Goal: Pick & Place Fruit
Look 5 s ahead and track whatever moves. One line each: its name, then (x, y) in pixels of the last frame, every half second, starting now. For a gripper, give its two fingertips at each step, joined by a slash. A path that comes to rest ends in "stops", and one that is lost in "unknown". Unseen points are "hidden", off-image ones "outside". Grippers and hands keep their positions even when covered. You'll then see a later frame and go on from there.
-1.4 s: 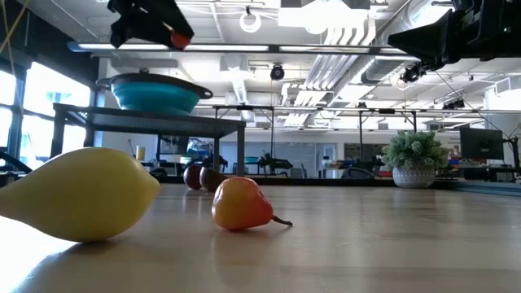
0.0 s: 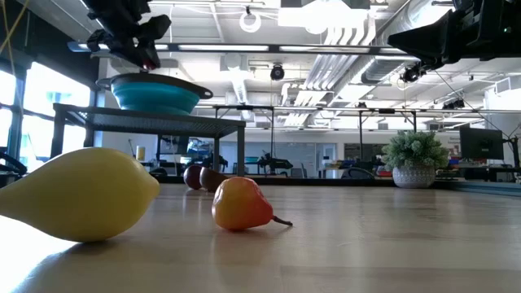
robot's left gripper: (149, 68)/(159, 67) (152, 78)/(165, 78) (156, 76)/(169, 75) (186, 57)/(191, 52) (194, 40)/(195, 35) (194, 32)/(194, 29) (200, 42)/(201, 39) (202, 59)/(203, 57) (184, 93)/(187, 91) (173, 153)/(177, 153) (169, 177)/(174, 177)

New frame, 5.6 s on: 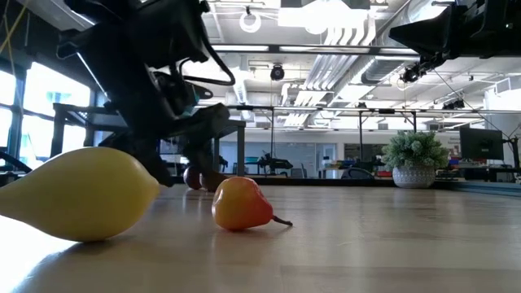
robot's left gripper: (174, 183)/(211, 179) (189, 176)/(230, 171) (190, 178)/(231, 174) (192, 177)/(231, 174) (198, 176)/(236, 173) (201, 188)/(239, 187) (202, 189)/(240, 188) (202, 190)/(240, 188) (201, 190)/(240, 188) (205, 190)/(234, 189) (209, 191)/(231, 190)

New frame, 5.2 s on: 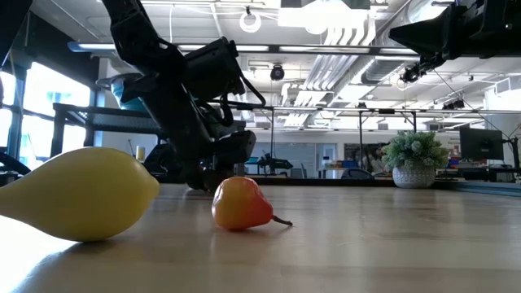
brown fruit: (217, 180) (223, 177) (238, 161) (270, 95) (237, 47) (200, 40) (181, 63) (173, 70) (173, 71) hidden hidden
robot's left gripper: (208, 191)/(232, 190) (209, 192)/(232, 191) (237, 175)/(260, 169) (270, 114)/(292, 108) (232, 51)/(247, 56) (193, 50)/(205, 58) (171, 73)/(185, 79) (161, 77)/(175, 84) stops

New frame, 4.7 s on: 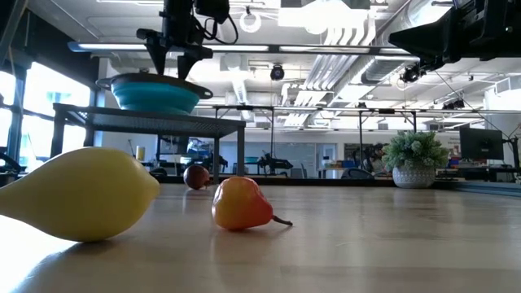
robot's left gripper: (160, 77)/(178, 85) (165, 80)/(173, 83) (172, 82)/(175, 83) (191, 82)/(194, 82) (207, 72)/(209, 72) (263, 52)/(266, 51) (293, 37)/(294, 35) (225, 9)/(224, 6) (156, 31)/(153, 28) (134, 30)/(131, 27) (133, 34)/(131, 30)
robot's right gripper: (389, 38)/(389, 38) (389, 38)/(389, 38) (389, 38)/(389, 38) (389, 38)/(389, 38) (389, 39)/(389, 39) (389, 40)/(389, 40) (389, 40)/(389, 40) (389, 42)/(389, 42) (375, 49)/(375, 49) (360, 53)/(360, 53) (359, 52)/(359, 52)

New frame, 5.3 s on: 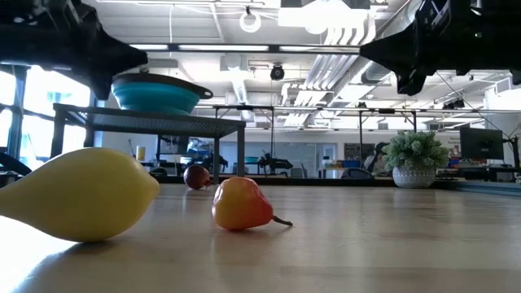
dark red pomegranate: (196, 177) (196, 177) (196, 177) (196, 177) (196, 177) (196, 177) (196, 177) (197, 177) (201, 177) (211, 177) (225, 177)
robot's left gripper: (146, 56)/(146, 53) (142, 67)/(142, 64) (134, 43)/(136, 40) (174, 54)/(177, 51) (186, 136)/(190, 135) (197, 151)/(199, 151) (191, 176)/(191, 176) (192, 184)/(192, 184) (185, 181)/(185, 181) (204, 172)/(204, 172) (227, 173)/(227, 173)
robot's right gripper: (360, 50)/(360, 50) (361, 49)/(361, 49) (364, 59)/(364, 60) (376, 55)/(376, 56) (383, 62)/(383, 62) (384, 69)/(384, 69) (385, 72)/(385, 72) (387, 80)/(387, 80) (388, 83)/(388, 83) stops

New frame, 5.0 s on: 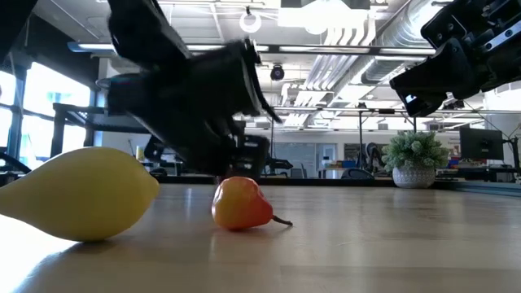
dark red pomegranate: (225, 177) (228, 177) hidden hidden hidden hidden (251, 177) stops
black mesh rack: (149, 145) (149, 145) (149, 145) (149, 145) (149, 145) (165, 145) stops
teal colander bowl: (155, 94) hidden hidden (155, 94) (155, 94) (168, 94) (168, 94) hidden (168, 94) stops
robot's left gripper: (227, 173)/(227, 173) (181, 168)/(181, 168) (185, 188)/(185, 188) (202, 185)/(202, 185) (223, 180)/(223, 180) (236, 175)/(236, 175) (213, 160)/(213, 160) (214, 160)/(214, 160) (177, 155)/(177, 155) (123, 146)/(123, 146) (84, 151)/(84, 151)
robot's right gripper: (391, 83)/(391, 83) (392, 85)/(392, 85) (393, 88)/(393, 88) (393, 90)/(393, 90) stops

